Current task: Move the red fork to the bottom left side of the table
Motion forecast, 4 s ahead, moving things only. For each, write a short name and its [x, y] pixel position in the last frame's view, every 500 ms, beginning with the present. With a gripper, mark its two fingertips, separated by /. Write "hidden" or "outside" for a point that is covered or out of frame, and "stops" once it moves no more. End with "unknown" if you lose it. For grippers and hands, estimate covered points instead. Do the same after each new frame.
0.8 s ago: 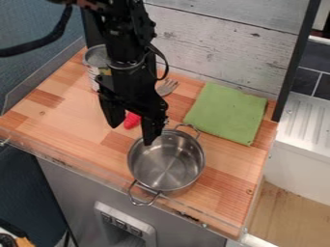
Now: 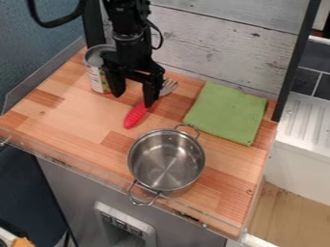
fork with red handle: [150, 104] [149, 104] [149, 104] [149, 104] [101, 95] [48, 90] [46, 96] [55, 103] [58, 101]
black robot gripper: [118, 96]/[148, 107] [127, 99]/[155, 108] [131, 102]/[153, 110] [135, 106]/[151, 112] [89, 97]/[103, 104] [36, 94]/[50, 101] [35, 100]/[48, 107] [43, 105]/[57, 112] [46, 104]/[59, 110]

